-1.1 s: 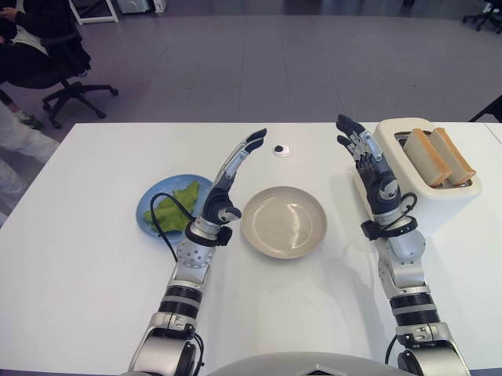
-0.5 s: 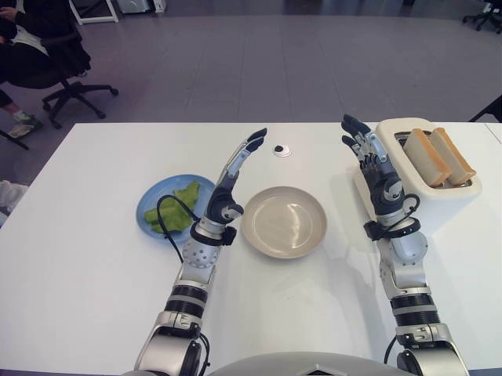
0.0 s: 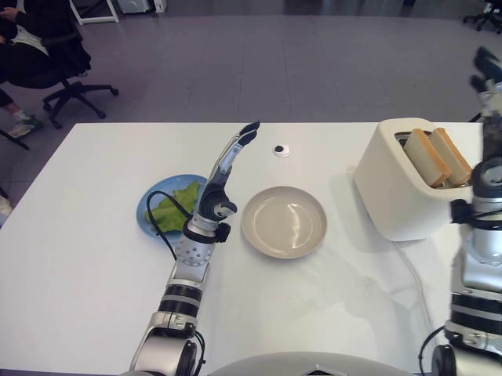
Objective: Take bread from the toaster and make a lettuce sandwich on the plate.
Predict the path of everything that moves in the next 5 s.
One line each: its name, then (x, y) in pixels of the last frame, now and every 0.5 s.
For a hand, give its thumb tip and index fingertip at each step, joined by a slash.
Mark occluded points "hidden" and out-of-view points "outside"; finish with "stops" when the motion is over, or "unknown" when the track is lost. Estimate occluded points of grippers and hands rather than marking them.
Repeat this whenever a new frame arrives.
slice of white bread: (444, 167) (444, 164) (449, 154) (454, 122) (363, 134) (284, 207) (275, 217) (273, 214) (273, 215) (276, 220) (279, 225)
green lettuce leaf: (173, 210) (173, 210) (173, 210) (173, 210) (173, 209) (182, 207) (204, 193) (231, 171) (279, 198) (285, 212) (285, 217)
left robot hand: (235, 209)/(259, 122) (233, 209)/(255, 123) (228, 208)/(249, 123) (214, 206)/(226, 130) (191, 222)/(180, 183) (178, 216)/(171, 199) (188, 190)/(192, 184) (208, 165)/(220, 160) (258, 197)/(270, 186) (266, 221)/(277, 200) (279, 233)/(281, 186)
right robot hand: (500, 174)/(480, 49) (474, 171)/(471, 107) (462, 162)/(472, 146) (489, 130)/(492, 112) (398, 134)/(409, 113) (303, 199)/(304, 180) (317, 202)/(305, 168) (356, 186)/(326, 127) (401, 174)/(367, 97) (410, 166)/(421, 98) (423, 175)/(442, 138)

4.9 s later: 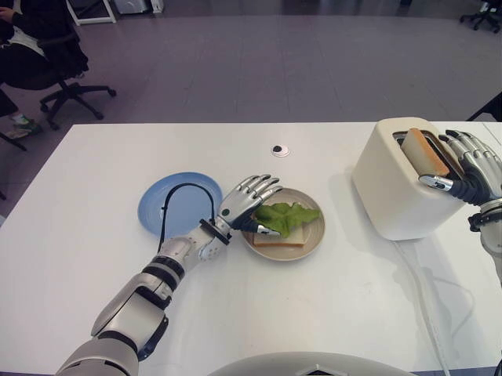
slice of white bread: (278, 225) (279, 225) (279, 225) (279, 225) (279, 225) (272, 240) (274, 234) (276, 227) (278, 219) (282, 210) (282, 208)
slice of white bread: (420, 168) (427, 155) (403, 118) (350, 152) (292, 206) (278, 224) (278, 219) (280, 211) (282, 203) (287, 194) (289, 194)
green lettuce leaf: (285, 217) (285, 216) (285, 221) (285, 223) (284, 225) (275, 237) (277, 231) (279, 224) (281, 216) (285, 207) (285, 205)
beige plate: (282, 224) (282, 224) (282, 224) (282, 224) (282, 224) (273, 238) (274, 231) (277, 224) (279, 216) (283, 206) (284, 204)
left robot hand: (279, 234)/(282, 188) (277, 227)/(278, 180) (267, 220)/(269, 169) (249, 238)/(272, 181) (229, 262)/(277, 200) (269, 283)/(302, 241) (281, 277)/(302, 240) (275, 272)/(291, 244) (268, 268)/(280, 248) (264, 253)/(271, 240) (209, 233)/(254, 197)
right robot hand: (420, 179)/(439, 137) (436, 160)/(452, 140) (430, 130)/(449, 108) (374, 155)/(386, 135) (306, 196)/(309, 180) (294, 205)/(294, 192) (309, 183)/(297, 162) (302, 208)/(290, 191) (294, 232)/(283, 220) (284, 240)/(274, 232) (425, 180)/(360, 114)

